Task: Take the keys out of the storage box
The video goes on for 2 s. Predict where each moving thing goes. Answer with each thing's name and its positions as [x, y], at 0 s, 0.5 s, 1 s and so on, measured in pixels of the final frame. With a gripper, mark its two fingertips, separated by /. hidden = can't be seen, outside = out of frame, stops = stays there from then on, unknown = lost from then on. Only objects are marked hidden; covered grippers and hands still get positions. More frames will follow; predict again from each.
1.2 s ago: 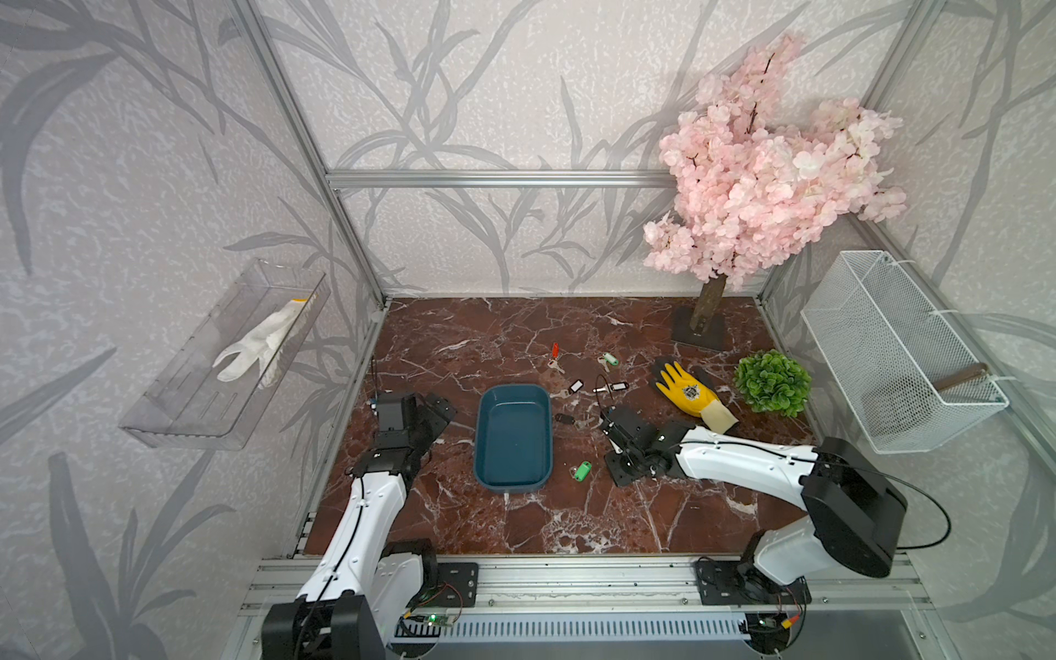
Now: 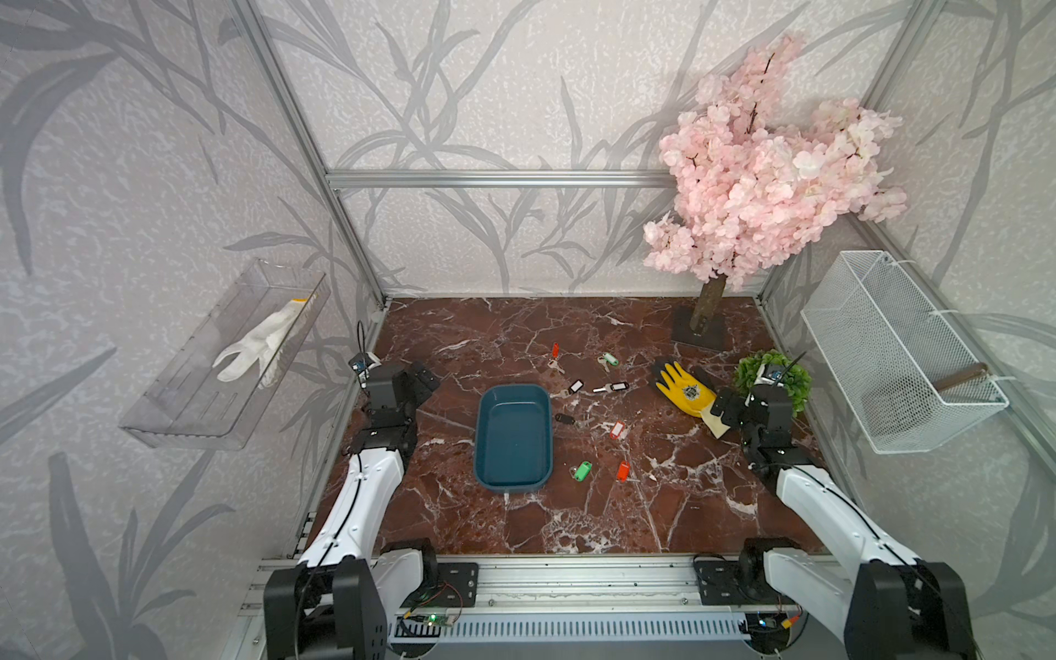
robot's left gripper: [387, 394]/[420, 367] [387, 401]/[424, 378] [392, 408]/[430, 390] [406, 397]/[444, 386] [409, 394]/[448, 385]
robot's right gripper: [721, 389]/[762, 404] [711, 385]/[750, 394] [699, 383]/[737, 388] stops

